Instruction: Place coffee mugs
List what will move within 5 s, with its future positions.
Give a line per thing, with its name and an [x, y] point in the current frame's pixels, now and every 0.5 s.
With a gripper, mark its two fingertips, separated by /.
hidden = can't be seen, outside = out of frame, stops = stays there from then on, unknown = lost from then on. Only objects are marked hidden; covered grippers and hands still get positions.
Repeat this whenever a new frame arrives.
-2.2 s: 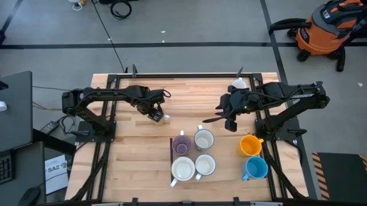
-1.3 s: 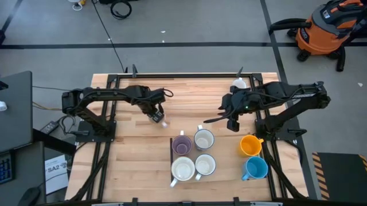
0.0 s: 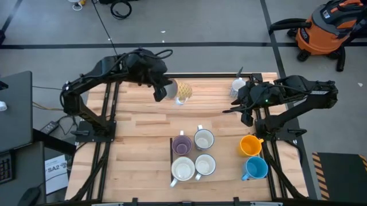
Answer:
yellow patterned mug: [178, 91] [182, 93] [193, 103] [196, 108] [198, 113] stops
robot's left gripper: [171, 81]/[172, 82] [175, 84]/[176, 85] [188, 94]/[189, 95] [196, 100]/[196, 101] [196, 107]/[196, 108] [197, 108]/[197, 109] [196, 107]/[198, 110] [197, 106]/[199, 110] [195, 100]/[197, 105] [184, 104]/[185, 110] [174, 107]/[174, 113]
robot's right gripper: [231, 110]/[231, 105] [219, 108]/[219, 103] [218, 109]/[218, 104] [219, 110]/[220, 105] [222, 115]/[222, 110] [224, 117]/[224, 112] [224, 117]/[224, 112] [224, 117]/[224, 112] [224, 116]/[224, 111] [212, 101]/[212, 97] [204, 100]/[205, 96]

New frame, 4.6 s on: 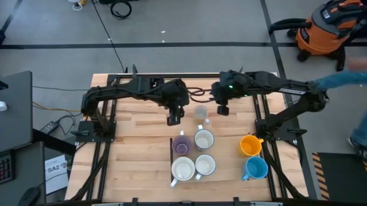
yellow patterned mug: [201, 114] [201, 114] [201, 114] [201, 114] [201, 114] [201, 114] [203, 113] [207, 112] [216, 119] [226, 129] [229, 144]
robot's left gripper: [184, 105]/[184, 112] [172, 108]/[172, 114] [160, 108]/[161, 113] [156, 109]/[157, 114] [156, 108]/[157, 113] [156, 108]/[158, 113] [157, 108]/[158, 113] [157, 108]/[158, 113] stops
robot's right gripper: [209, 100]/[210, 95] [204, 100]/[205, 96] [201, 102]/[201, 98] [198, 105]/[198, 102] [199, 107]/[199, 104] [199, 110]/[199, 106] [199, 108]/[198, 108] [203, 106]/[203, 105] [222, 101]/[222, 101] [230, 115]/[230, 114] [229, 134]/[229, 133]

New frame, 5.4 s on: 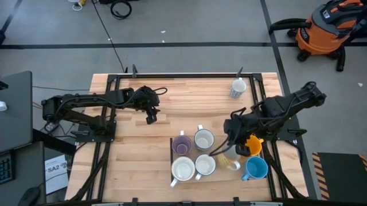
yellow patterned mug: [229, 156] [228, 164] stops
robot's right gripper: [229, 146]/[229, 145] [228, 154]/[228, 153] [228, 155]/[227, 153] [228, 155]/[227, 151] [228, 157]/[227, 151] [226, 152]/[225, 146] [220, 121]/[220, 115] [233, 86]/[236, 81] [240, 82]/[243, 78] stops

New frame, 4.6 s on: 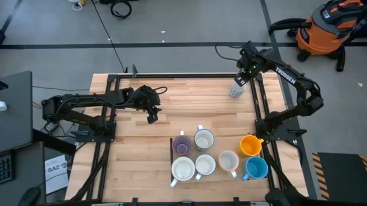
blue and white patterned mug: [238, 88] [238, 88] [238, 89] [237, 90] [236, 91] [236, 91] [236, 92] [235, 92] [234, 94] [230, 98] [228, 115]
robot's right gripper: [242, 79]/[246, 76] [240, 82]/[244, 79] [239, 84]/[243, 81] [239, 84]/[242, 81] [238, 84]/[242, 81] [237, 84]/[240, 81] [238, 90]/[241, 87] [239, 88]/[240, 88] [237, 87]/[238, 86] [237, 87]/[237, 87] [232, 110]/[232, 110]

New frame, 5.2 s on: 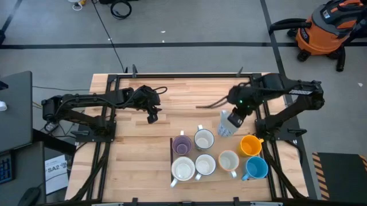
blue and white patterned mug: [228, 124] [227, 135] [226, 141] stops
robot's left gripper: [160, 105]/[162, 110] [160, 105]/[162, 110] [160, 105]/[162, 110] [161, 105]/[162, 109] [161, 105]/[162, 109] [161, 104]/[162, 109] [161, 96]/[162, 102] [128, 94]/[128, 100] [116, 104]/[116, 110] stops
robot's right gripper: [233, 119]/[233, 118] [232, 132]/[232, 131] [231, 136]/[231, 135] [230, 137]/[230, 135] [229, 139]/[230, 135] [228, 137]/[230, 133] [229, 121]/[229, 117] [236, 100]/[236, 95] [246, 91]/[248, 87] [253, 91]/[254, 88] [252, 98]/[252, 95]

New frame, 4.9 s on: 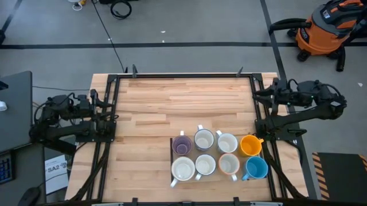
robot's left gripper: [116, 105]/[116, 112] [135, 109]/[135, 115] [143, 114]/[142, 120] stops
robot's right gripper: [251, 97]/[252, 94] [253, 101]/[253, 97] [253, 101]/[253, 98] [250, 102]/[249, 98] [250, 103]/[250, 99] [246, 105]/[246, 102] [237, 110]/[237, 106] [231, 114]/[231, 111] [229, 117]/[229, 113] stops

